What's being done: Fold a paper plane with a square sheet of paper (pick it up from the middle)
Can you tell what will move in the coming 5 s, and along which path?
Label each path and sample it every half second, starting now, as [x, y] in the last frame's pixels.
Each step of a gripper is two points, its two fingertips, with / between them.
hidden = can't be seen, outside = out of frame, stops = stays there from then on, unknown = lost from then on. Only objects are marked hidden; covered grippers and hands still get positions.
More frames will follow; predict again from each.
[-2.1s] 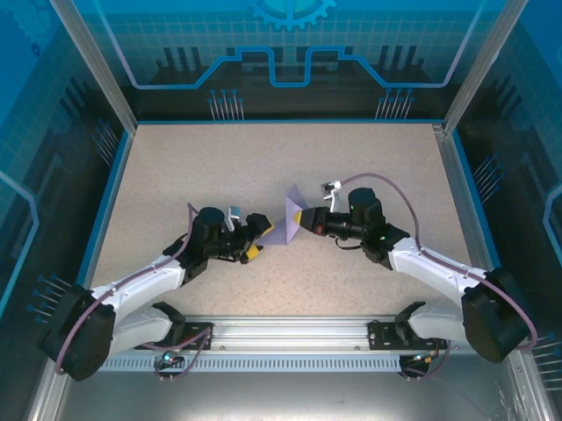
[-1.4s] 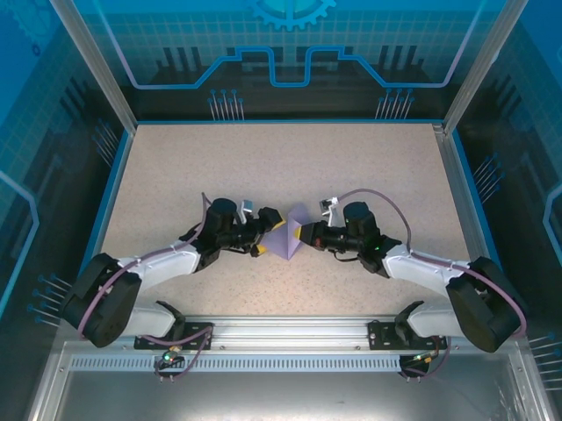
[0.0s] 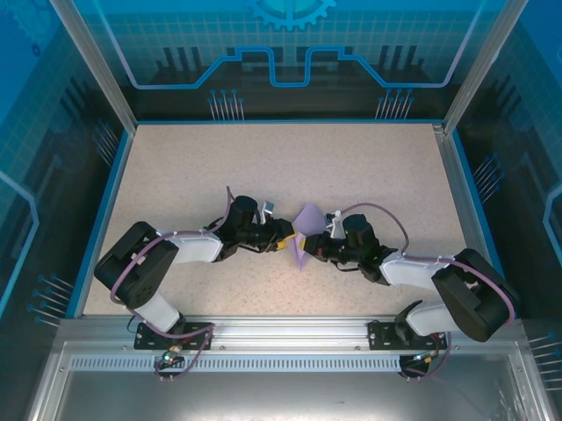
purple paper sheet: [306, 234] [312, 234] [315, 234] [316, 232] [315, 230] [313, 231] [312, 233] [312, 233] [311, 233] [310, 230] [325, 224]
robot's left gripper: [292, 239]/[297, 234] [295, 237]/[298, 233] [297, 237]/[298, 236] [298, 235]/[298, 235] [300, 230]/[300, 230] [301, 230]/[301, 230] [299, 233]/[299, 232] [297, 237]/[298, 235] [299, 238]/[300, 237] [298, 239]/[300, 237] [286, 244]/[297, 233]
robot's right gripper: [301, 245]/[301, 245] [305, 245]/[305, 245] [308, 245]/[309, 246] [311, 244]/[319, 250] [312, 244]/[322, 255] [316, 233]/[322, 245] [320, 237]/[322, 242] [321, 235]/[323, 241] [320, 233]/[322, 238] [321, 233]/[321, 235] [331, 230]/[331, 230]

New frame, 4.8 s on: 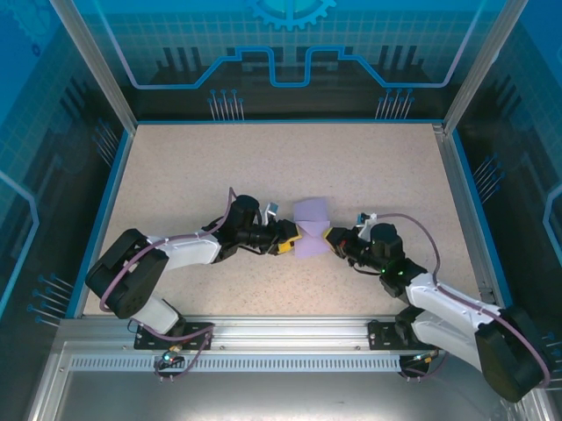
purple paper sheet: [312, 229] [346, 217] [328, 228] [314, 237] [305, 243] [302, 246] stops
robot's left gripper: [295, 243]/[301, 236] [273, 223]/[287, 212] [246, 217]/[262, 205] [236, 217]/[251, 203] [242, 226]/[257, 213] [280, 241]/[292, 238] [290, 253]/[296, 253] stops
robot's right gripper: [324, 234]/[324, 234] [345, 225]/[345, 225] [329, 228]/[329, 228] [295, 251]/[301, 247] [282, 259]/[297, 254] [319, 254]/[333, 254] [323, 256]/[335, 260] [316, 257]/[328, 261] [310, 255]/[319, 259] [312, 253]/[316, 255] [309, 252]/[310, 253]

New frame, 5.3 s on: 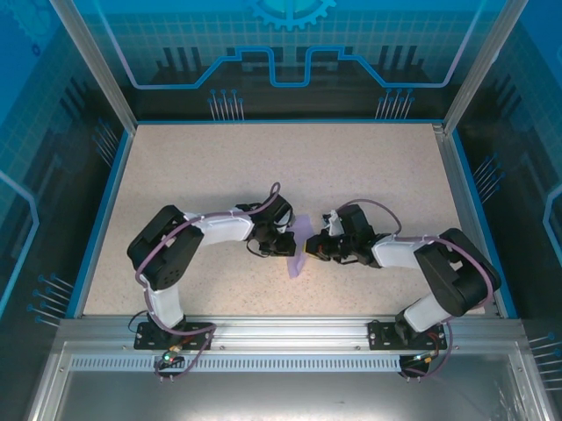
robot's left gripper: [289, 254]/[291, 255] [287, 250]/[290, 250] [281, 242]/[284, 242] [282, 243]/[284, 243] [284, 243]/[286, 243] [285, 243]/[288, 243] [286, 243]/[289, 243] [287, 243]/[289, 243] [287, 243]/[289, 242] [286, 239]/[289, 239] [291, 247]/[293, 247]
robot's right gripper: [303, 249]/[304, 250] [299, 248]/[300, 248] [299, 248]/[300, 249] [296, 247]/[297, 247] [298, 249]/[299, 249] [299, 248]/[300, 249] [300, 247]/[302, 248] [297, 246]/[302, 248] [293, 243]/[302, 248] [297, 245]/[302, 248] [301, 248]/[301, 248]

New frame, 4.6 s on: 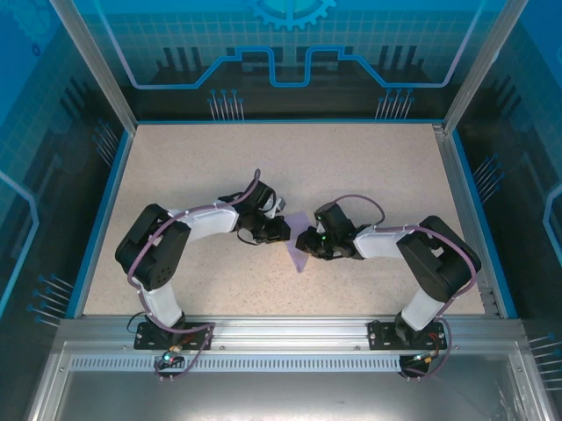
robot's left gripper: [286, 240]/[289, 239] [291, 248]/[294, 248] [290, 253]/[293, 253] stops
robot's right gripper: [298, 246]/[302, 248] [301, 248]/[301, 248] [301, 248]/[301, 248] [302, 249]/[304, 249] [304, 249]/[305, 249] [300, 257]/[300, 257] [300, 262]/[301, 263] [299, 266]/[300, 266] [298, 269]/[298, 269] [296, 270]/[296, 270] [294, 272]/[294, 272]

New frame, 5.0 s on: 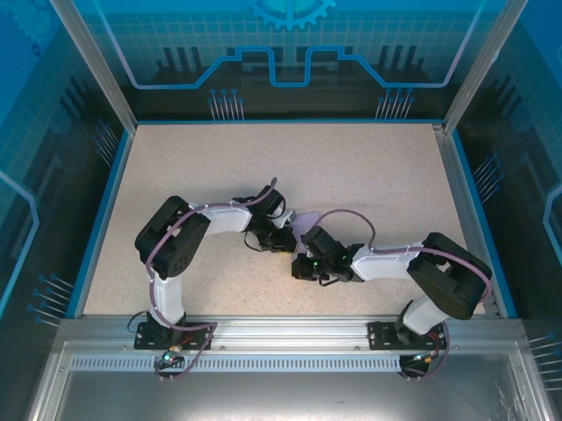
robot's left gripper: [291, 253]/[293, 253] [291, 253]/[293, 253] [291, 253]/[293, 253] [291, 253]/[293, 253] [291, 253]/[293, 253] [291, 252]/[295, 252] [280, 248]/[291, 247] [287, 259]/[299, 258] [292, 265]/[299, 264] [292, 264]/[294, 264] [291, 264]/[292, 264]
robot's right gripper: [294, 272]/[294, 272] [291, 280]/[291, 280] [305, 262]/[305, 262] [306, 251]/[306, 251] stops

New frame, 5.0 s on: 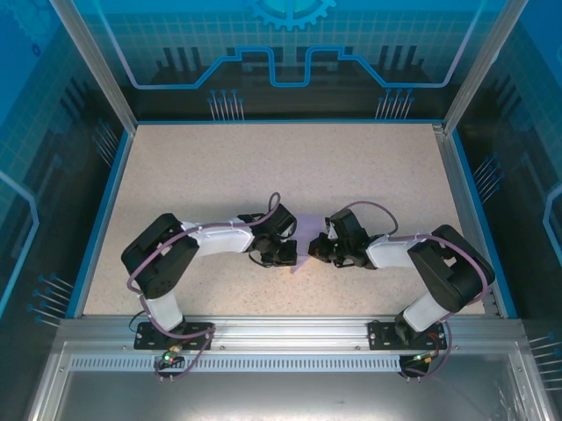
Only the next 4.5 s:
robot's right gripper: [309, 251]/[309, 251] [311, 252]/[313, 253] [306, 255]/[306, 255] [299, 263]/[299, 263] [299, 264]/[299, 264] [298, 266]/[298, 266] [298, 267]/[298, 267] stops

